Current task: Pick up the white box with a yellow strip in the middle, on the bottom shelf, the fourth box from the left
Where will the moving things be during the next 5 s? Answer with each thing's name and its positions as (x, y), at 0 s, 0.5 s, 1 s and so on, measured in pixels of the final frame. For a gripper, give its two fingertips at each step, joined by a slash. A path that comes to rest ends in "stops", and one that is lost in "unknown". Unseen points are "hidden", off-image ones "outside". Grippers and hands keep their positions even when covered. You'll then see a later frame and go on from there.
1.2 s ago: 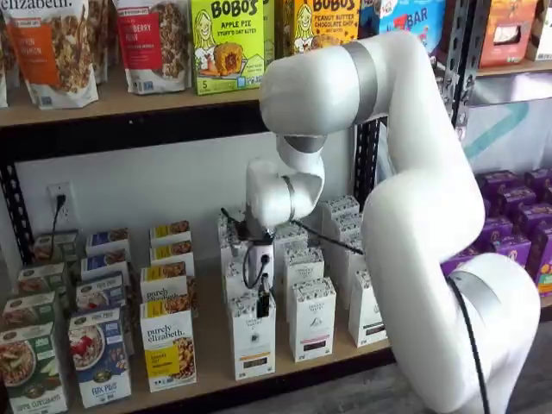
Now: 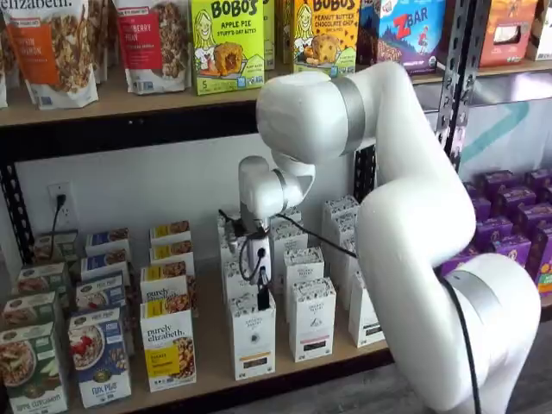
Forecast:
white box with yellow strip: (254, 336) (254, 336) (254, 336) (254, 336) (254, 336) (254, 336) (254, 336) (255, 336) (255, 336) (259, 343) (260, 354)
gripper: (264, 304)/(256, 281) (262, 310)/(255, 287) (262, 316)/(255, 293) (260, 322)/(253, 298) (258, 322)/(252, 301) (258, 323)/(253, 304) (260, 323)/(255, 306) (261, 320)/(257, 306) (262, 319)/(258, 306) (264, 326)/(260, 312) (265, 336)/(261, 321)

